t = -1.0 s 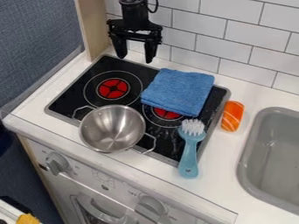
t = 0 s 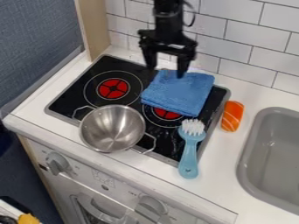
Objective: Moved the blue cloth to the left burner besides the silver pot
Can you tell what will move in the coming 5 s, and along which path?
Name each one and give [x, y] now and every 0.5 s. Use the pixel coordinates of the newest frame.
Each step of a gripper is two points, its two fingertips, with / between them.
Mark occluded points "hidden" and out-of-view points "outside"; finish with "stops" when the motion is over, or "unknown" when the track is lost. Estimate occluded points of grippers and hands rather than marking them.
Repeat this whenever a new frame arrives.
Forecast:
blue folded cloth: [178, 92] [178, 92] [178, 92] [160, 87] [139, 82] [113, 80] [98, 82] [84, 85] [75, 90] [74, 91] [71, 95]
black robot gripper: [152, 71]/[180, 77] [157, 79]/[185, 86] [162, 86]/[190, 94] [148, 86]/[174, 93] [127, 80]/[152, 87] [101, 79]/[126, 86] [86, 82]/[110, 88] [72, 86]/[96, 92] [63, 90]/[86, 97] [61, 91]/[85, 97] [58, 95]/[83, 100]

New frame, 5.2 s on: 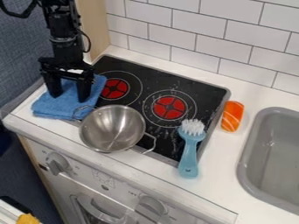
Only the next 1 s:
black robot gripper: [56, 97]/[82, 101] [54, 81]/[82, 86] [76, 64]/[106, 68]

